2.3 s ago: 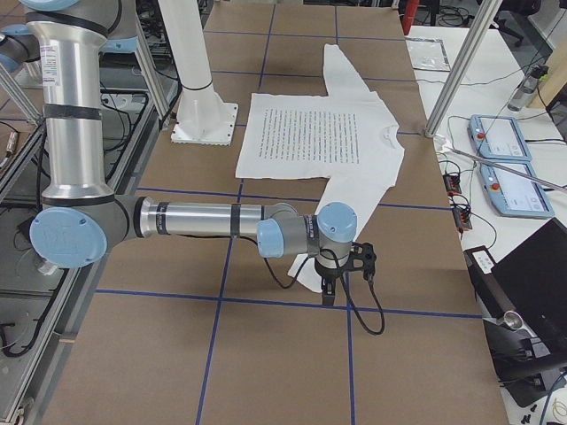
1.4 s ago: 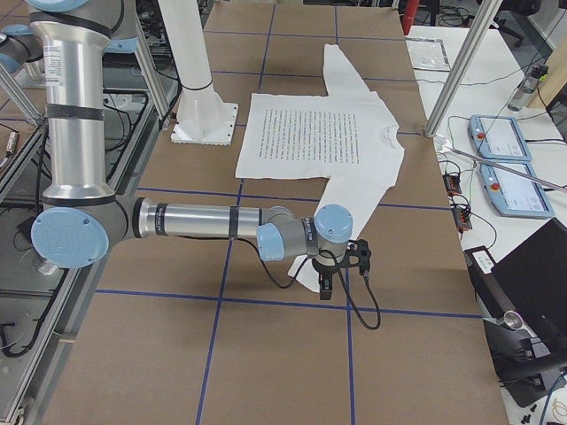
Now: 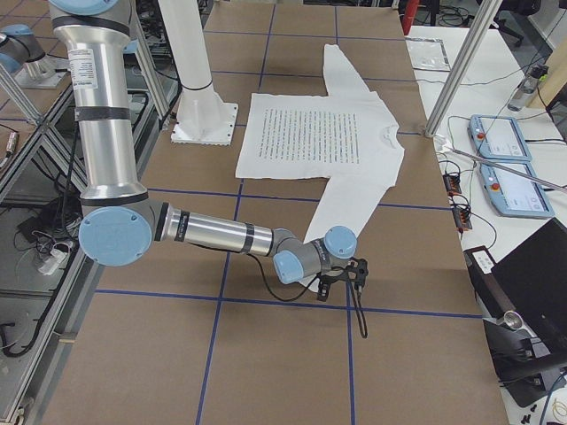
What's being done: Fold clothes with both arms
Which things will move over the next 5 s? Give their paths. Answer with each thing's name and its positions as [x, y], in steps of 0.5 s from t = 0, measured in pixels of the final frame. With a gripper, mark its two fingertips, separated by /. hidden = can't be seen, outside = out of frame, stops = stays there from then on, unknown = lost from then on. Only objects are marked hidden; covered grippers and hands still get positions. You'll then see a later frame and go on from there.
white long-sleeved shirt with black text: [329, 148] [329, 148] [329, 147] [330, 146] [328, 141] [326, 136] stops
robot's right gripper: [324, 276]/[321, 295] [321, 286]/[319, 294] [324, 282]/[324, 282] [333, 235]/[333, 235] [350, 167]/[349, 167] [362, 105]/[361, 106] [341, 84]/[340, 84] [334, 86]/[334, 86] [335, 86]/[334, 87] [341, 79]/[335, 89] [351, 92]/[342, 108]

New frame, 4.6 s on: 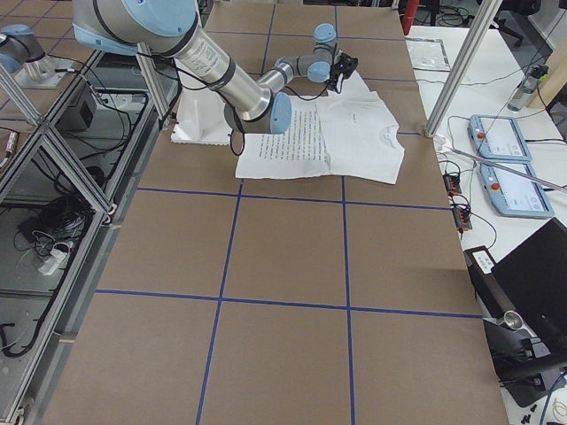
robot's left gripper: outside/[330, 4] outside/[331, 6] [338, 14]/[334, 20] [336, 32]/[334, 38] [332, 40]/[331, 46] [330, 44]/[329, 47] stops
robot's right gripper: [345, 79]/[336, 91] [354, 99]/[344, 116] [363, 141]/[355, 161] [362, 175]/[357, 198] [361, 182]/[356, 205] [360, 182]/[355, 205] [360, 182]/[356, 206] [356, 182]/[352, 205] stops

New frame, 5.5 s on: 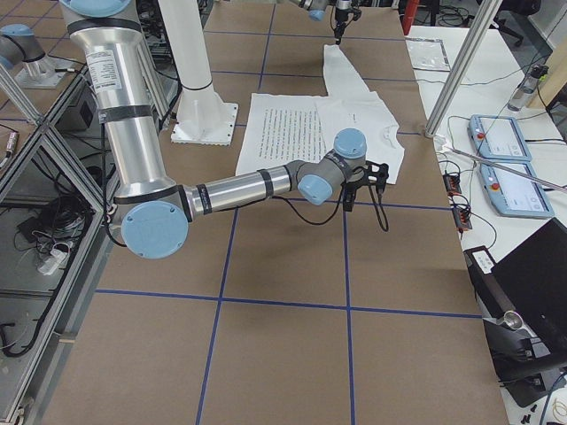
robot's left gripper: [338, 44]/[337, 46] [341, 44]/[339, 46] [340, 44]/[338, 47] [339, 45]/[336, 47] [338, 46]/[336, 48] [336, 48]/[336, 48] [335, 49]/[335, 49] [336, 48]/[336, 48] [337, 57]/[337, 57] [333, 89]/[333, 89] [336, 120]/[336, 120]
robot's right gripper: [355, 184]/[350, 207] [355, 184]/[350, 208] [355, 184]/[350, 207] [355, 184]/[350, 207] [355, 184]/[350, 207] [354, 184]/[349, 207] [354, 184]/[348, 208] [355, 189]/[350, 213] [363, 203]/[358, 229] [364, 224]/[362, 251] [366, 230]/[363, 258]

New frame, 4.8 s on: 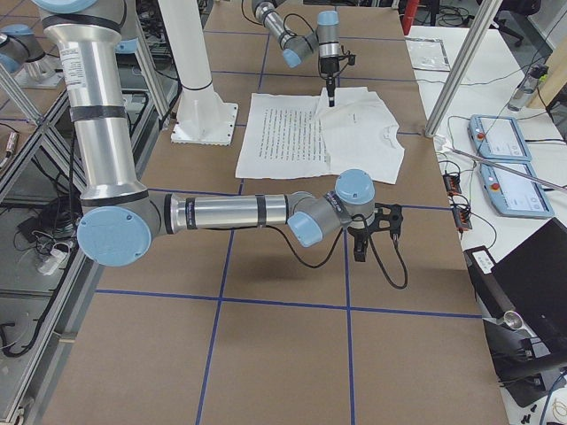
robot's left gripper: [333, 108]/[333, 108] [341, 128]/[341, 128] [340, 139]/[340, 139] [335, 147]/[335, 147] [335, 148]/[335, 149] [332, 138]/[335, 140] [324, 104]/[324, 107] [314, 72]/[312, 73] [311, 64]/[308, 65] stops
robot's right gripper: [365, 229]/[363, 256] [365, 231]/[363, 259] [364, 233]/[361, 261] [364, 235]/[360, 263] [362, 235]/[359, 263] [357, 219]/[352, 246] [337, 176]/[325, 198] [296, 150]/[281, 166] [269, 152]/[253, 164] [254, 161]/[238, 172] [247, 166]/[232, 176]

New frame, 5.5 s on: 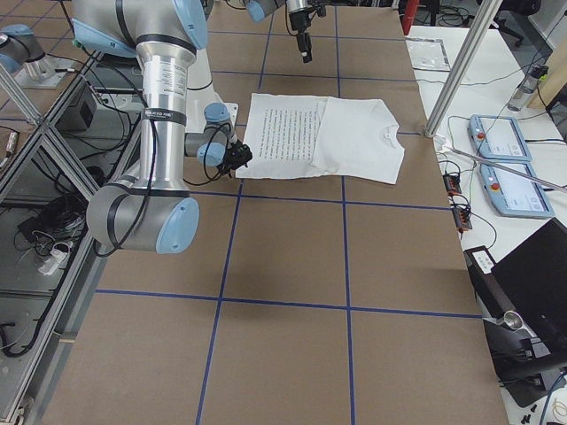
robot's left gripper: [311, 62]/[307, 64] [310, 62]/[307, 64] [310, 62]/[307, 64] [310, 63]/[306, 64] [310, 63]/[306, 64] [310, 63]/[306, 64] [309, 66]/[307, 68] [291, 74]/[292, 78] [266, 84]/[268, 90] [254, 90]/[256, 96] [252, 92]/[254, 97]
robot's right gripper: [246, 167]/[231, 177] [245, 168]/[232, 177] [244, 170]/[232, 178] [243, 170]/[233, 177] [243, 170]/[233, 177] [240, 172]/[238, 173] [240, 169]/[240, 169] [242, 164]/[241, 164] stops

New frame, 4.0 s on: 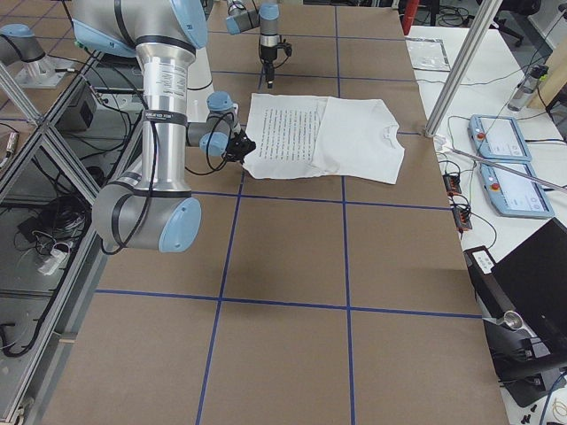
white long-sleeved shirt with black text: [322, 139] [322, 139] [322, 139] [322, 139] [322, 139] [319, 137] [316, 135] [317, 134] [326, 135] [334, 136] [339, 136]
robot's left gripper: [268, 84]/[270, 89] [254, 89]/[256, 95] [252, 92]/[254, 97] [252, 94]/[253, 98] [253, 96]/[253, 96] [254, 95]/[254, 95] [249, 87]/[249, 87] [239, 77]/[239, 77] [262, 71]/[262, 71] [304, 73]/[304, 73] [331, 75]/[331, 75]
robot's right gripper: [243, 163]/[243, 163] [243, 163]/[243, 163] [243, 163]/[243, 163] [243, 163]/[243, 163] [243, 163]/[243, 163] [243, 164]/[243, 164] [236, 158]/[236, 158] [229, 147]/[229, 148] [254, 144]/[254, 144] [297, 148]/[297, 148] [335, 152]/[335, 152]

